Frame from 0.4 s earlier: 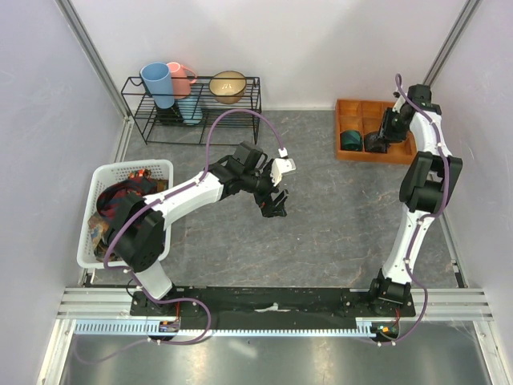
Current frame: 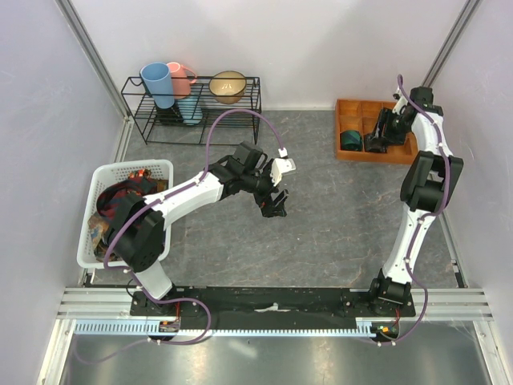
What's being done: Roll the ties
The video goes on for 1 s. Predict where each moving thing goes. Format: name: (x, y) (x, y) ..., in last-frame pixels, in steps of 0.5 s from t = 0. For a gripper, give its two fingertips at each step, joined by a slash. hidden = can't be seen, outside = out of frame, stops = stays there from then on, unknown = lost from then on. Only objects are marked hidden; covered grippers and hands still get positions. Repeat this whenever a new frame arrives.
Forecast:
robot's left gripper: (279, 192)/(286, 213) (266, 167)/(278, 185) (238, 168)/(256, 182)
robot's right gripper: (369, 140)/(382, 144) (381, 113)/(404, 117) (330, 190)/(351, 190)

